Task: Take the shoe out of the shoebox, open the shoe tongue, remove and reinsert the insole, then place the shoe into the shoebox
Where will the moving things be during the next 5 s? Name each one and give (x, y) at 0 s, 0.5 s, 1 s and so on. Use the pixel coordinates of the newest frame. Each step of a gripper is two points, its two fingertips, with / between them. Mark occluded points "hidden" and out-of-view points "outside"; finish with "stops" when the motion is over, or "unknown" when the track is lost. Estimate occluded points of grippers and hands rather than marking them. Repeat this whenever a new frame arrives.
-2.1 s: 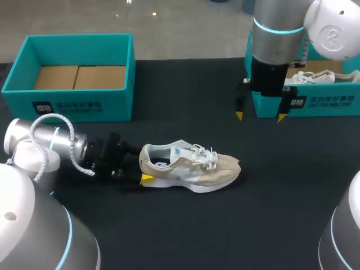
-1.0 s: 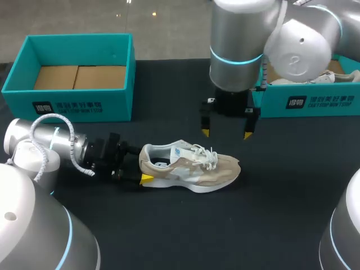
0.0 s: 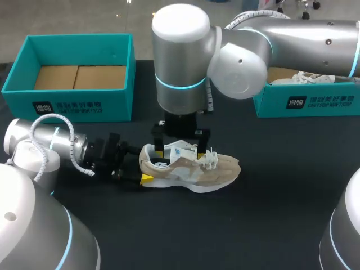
right gripper: (163, 158)/(197, 160) (164, 158)/(199, 158) (166, 157)/(200, 156) (162, 161)/(194, 157) (165, 166)/(198, 161) (168, 168)/(200, 163) (172, 163)/(205, 158) (177, 159)/(210, 154) (185, 155)/(213, 152) (196, 153)/(216, 151) (207, 151)/(218, 151)

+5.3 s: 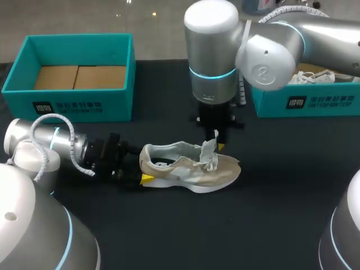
right gripper: (214, 150)/(219, 151) (220, 155)/(224, 155) (222, 164)/(226, 164) (217, 162)/(233, 165) (200, 149)/(235, 155) (183, 137)/(218, 142) (176, 137)/(211, 135) (170, 138)/(204, 128) (161, 153)/(178, 138) (160, 162)/(165, 155) (161, 165)/(163, 161)

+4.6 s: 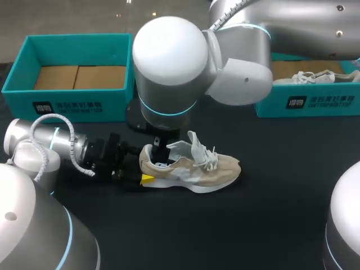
right gripper: (160, 164)/(163, 159) (161, 166)/(163, 161) (159, 169)/(160, 164) (164, 173)/(165, 166) (162, 173)/(163, 166) (165, 173)/(166, 165) (168, 172)/(169, 164) (172, 172)/(172, 164) (179, 168)/(178, 160) (179, 175)/(178, 166) (175, 179)/(175, 170)

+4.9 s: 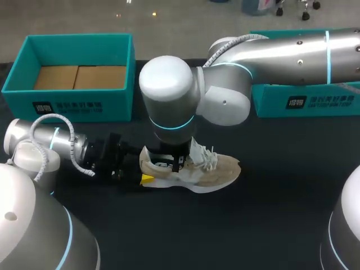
black insole with white logo: (190, 171) (190, 171) (190, 171) (191, 171) (192, 169) (193, 164) (185, 162) (181, 160) (179, 157) (176, 155) (174, 153)
right gripper: (175, 179)/(175, 170) (176, 178)/(175, 169) (174, 178)/(174, 172) (175, 173)/(175, 170) (179, 167)/(179, 164) (186, 159)/(186, 156) (177, 152)/(177, 149) (173, 149)/(172, 144) (172, 148)/(170, 140) (170, 146)/(168, 136) (166, 141)/(165, 132)

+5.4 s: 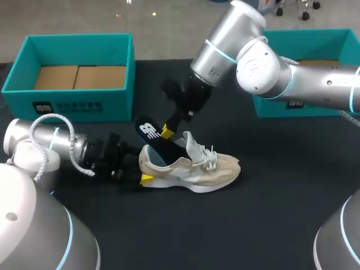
black insole with white logo: (173, 152) (168, 149) (168, 149) (169, 150) (164, 146) (161, 127) (158, 108) (161, 92) (175, 79) (189, 66) (205, 62)
right gripper: (164, 137)/(163, 130) (160, 138)/(159, 129) (166, 143)/(165, 134) (165, 146)/(164, 137) (161, 140)/(160, 137) (159, 120)/(158, 117) (157, 101)/(156, 98) (161, 84)/(161, 81) (175, 71)/(175, 68) (190, 57)/(189, 55) (206, 53)/(206, 50)

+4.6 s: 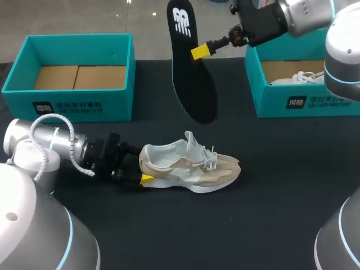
black insole with white logo: (192, 64) (209, 62) (215, 62) (223, 68) (231, 74) (236, 81) stops
left gripper: (154, 178)/(154, 155) (154, 178)/(154, 155) (154, 178)/(154, 155) (154, 178)/(154, 155) (154, 178)/(154, 155) (154, 178)/(154, 155) (154, 178)/(154, 155) (154, 178)/(154, 155) (153, 180)/(154, 155) (150, 180)/(152, 153) (147, 175)/(149, 148)
right gripper: (192, 55)/(192, 52) (210, 52)/(209, 50) (217, 52)/(216, 50) (225, 58)/(225, 56) (234, 64)/(234, 62) (240, 70)/(239, 68) stops

